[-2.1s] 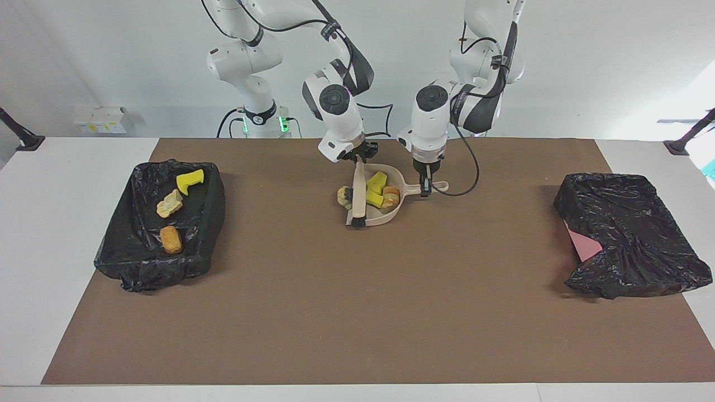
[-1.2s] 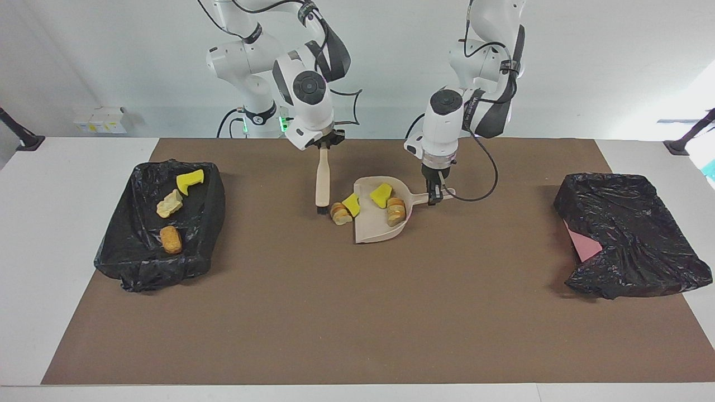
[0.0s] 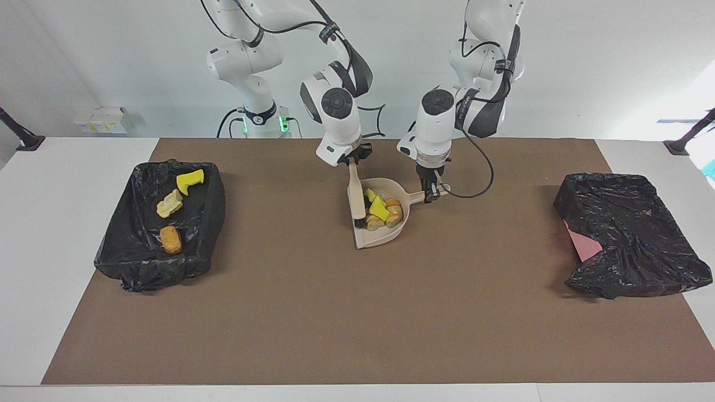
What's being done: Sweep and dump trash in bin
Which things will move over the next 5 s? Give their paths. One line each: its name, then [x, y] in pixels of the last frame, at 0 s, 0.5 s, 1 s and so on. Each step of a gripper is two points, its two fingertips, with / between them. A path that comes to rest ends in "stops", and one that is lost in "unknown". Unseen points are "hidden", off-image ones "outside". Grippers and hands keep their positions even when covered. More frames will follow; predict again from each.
beige hand brush: [356, 194] [361, 192] [370, 180] [382, 166] [382, 162] stops
beige dustpan: [384, 211] [402, 225] [435, 233] [463, 225] [517, 209] [586, 196] [631, 195] [654, 197] [677, 198] [688, 184] [653, 193]
yellow-green sponge piece: [372, 198] [389, 210] [423, 216] [451, 206] [502, 192] [570, 179] [612, 179] [616, 189] [595, 212] stops
yellow sponge wedge: [379, 209] [397, 222] [434, 231] [464, 221] [517, 206] [588, 192] [633, 191] [635, 195] [614, 205] stops
golden bread roll: [393, 211] [412, 226] [448, 234] [478, 226] [531, 213] [602, 200] [648, 197] [653, 203] [633, 223] stops
small bread chunk: [374, 221] [390, 235] [425, 243] [452, 235] [504, 219] [574, 206] [620, 206] [627, 213] [613, 229] stops
robot's left gripper: [424, 196]/[427, 203] [443, 211]/[446, 219] [482, 218]/[487, 227] [531, 205]/[536, 215] [594, 193]/[600, 203] [643, 183]/[650, 192] [705, 168]/[714, 177] outside outside outside [690, 144]/[703, 151]
robot's right gripper: [349, 164]/[356, 163] [352, 161]/[360, 160] [362, 152]/[370, 151] [378, 135]/[385, 134] [376, 137]/[383, 137] [375, 137]/[382, 137] [370, 139]/[387, 138] [358, 156]/[384, 156] [306, 175]/[337, 179] [237, 168]/[272, 172] [197, 147]/[237, 152]

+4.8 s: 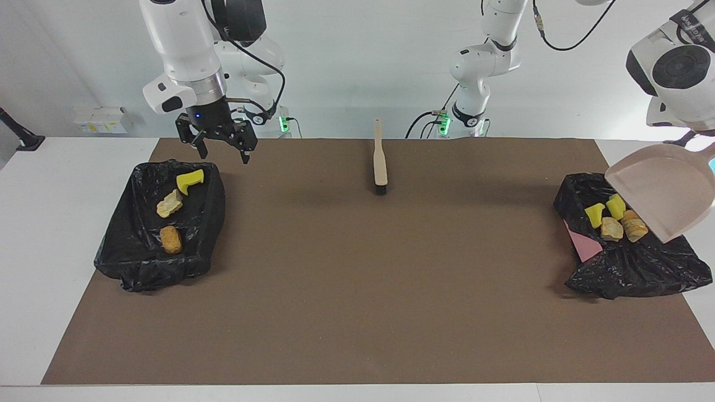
beige dustpan: [666, 189] [637, 198] [539, 225] [475, 227] [416, 248] [389, 263] [383, 265] stops
robot's left gripper: outside [636, 158]/[649, 164] [552, 169]/[565, 172] [474, 168]/[486, 170] [407, 196]/[418, 197] [373, 219]/[383, 219] [381, 225]/[408, 223] [434, 237]/[467, 233] [499, 222]/[533, 221] [545, 204]/[580, 206] [559, 174]/[599, 177]
robot's right gripper: [206, 156]/[244, 161] [189, 143]/[230, 149] [174, 144]/[216, 148] [176, 143]/[218, 147] [181, 143]/[223, 146] [180, 138]/[222, 142] [185, 135]/[227, 138] [177, 134]/[218, 138] [175, 132]/[216, 136] stops

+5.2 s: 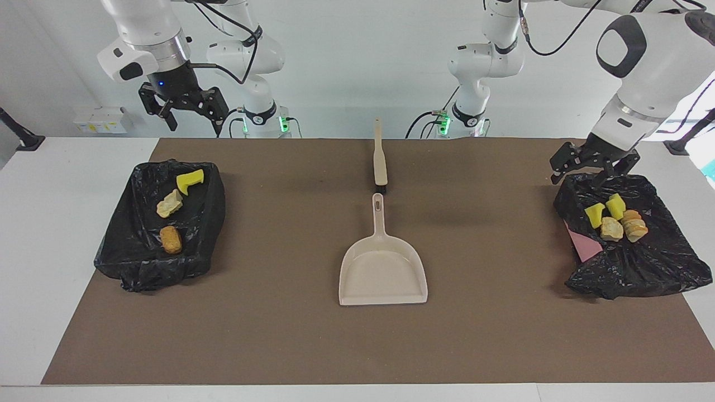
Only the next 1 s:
robot's left gripper: [562, 155]/[602, 159] [559, 140]/[599, 144] [558, 136]/[599, 139]

